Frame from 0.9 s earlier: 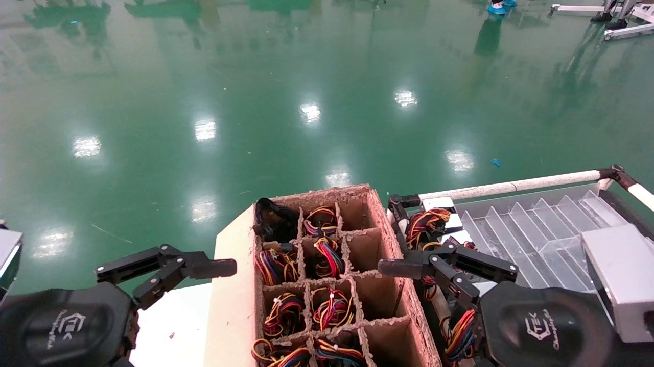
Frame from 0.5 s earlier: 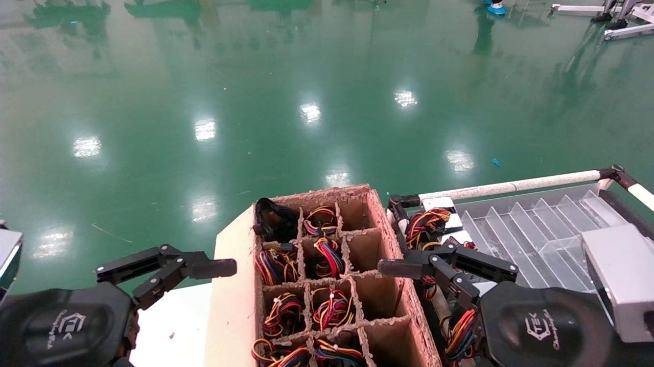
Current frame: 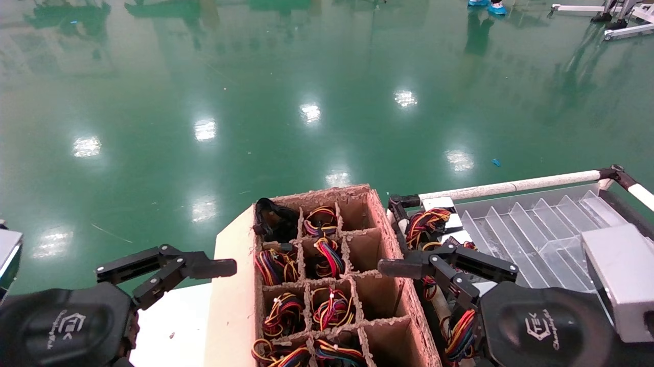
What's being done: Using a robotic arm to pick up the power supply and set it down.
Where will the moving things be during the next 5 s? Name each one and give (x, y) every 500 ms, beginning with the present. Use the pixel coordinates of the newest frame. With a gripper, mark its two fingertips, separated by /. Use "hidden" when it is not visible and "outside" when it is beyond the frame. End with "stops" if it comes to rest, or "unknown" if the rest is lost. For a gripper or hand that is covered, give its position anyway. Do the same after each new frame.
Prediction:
grey power supply with coloured wires: (324, 267) (324, 267) (324, 267) (324, 267) (324, 267) (324, 267) (324, 267) (324, 267) (324, 267) (330, 237) (369, 154)
robot's left gripper: outside/(234, 267) outside/(234, 267) outside/(235, 267) outside/(240, 273) (250, 347)/(249, 290) (254, 325)/(254, 308) (254, 319)/(254, 313) (254, 319)/(254, 313) (254, 319)/(254, 313) (254, 321)/(254, 311) (252, 337)/(252, 297)
robot's right gripper: outside/(386, 292) outside/(386, 292) outside/(386, 292) outside/(385, 293) (352, 341)/(363, 282) (320, 282)/(336, 241) (318, 269)/(332, 236) (321, 264)/(330, 246) (325, 256)/(328, 250) (338, 189)/(340, 185) (389, 76)/(392, 72)

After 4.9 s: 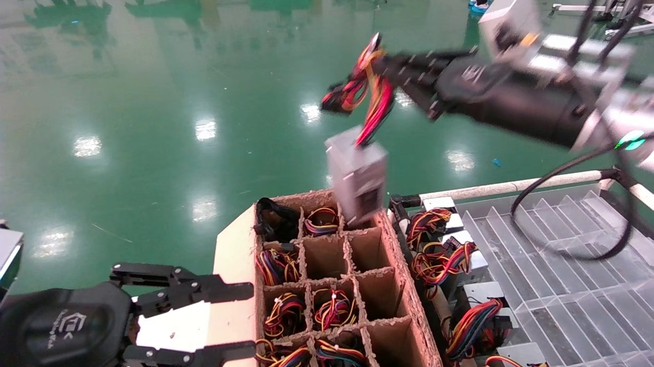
grey power supply with coloured wires: (357, 155) (419, 151) (458, 155) (465, 172) (472, 189) (478, 197) (483, 206) (488, 214) (488, 219) stops
robot's left gripper: (253, 333)/(253, 300) (244, 361)/(245, 281) outside/(236, 269) stops
robot's right gripper: (377, 92)/(379, 88) (444, 61)/(447, 57) (500, 82)/(503, 79) (517, 113)/(520, 111) (495, 139)/(498, 138) (493, 150)/(496, 149) (521, 167)/(524, 167) (537, 180)/(541, 180) (526, 178)/(535, 177) (504, 164)/(526, 160) (484, 148)/(515, 134)

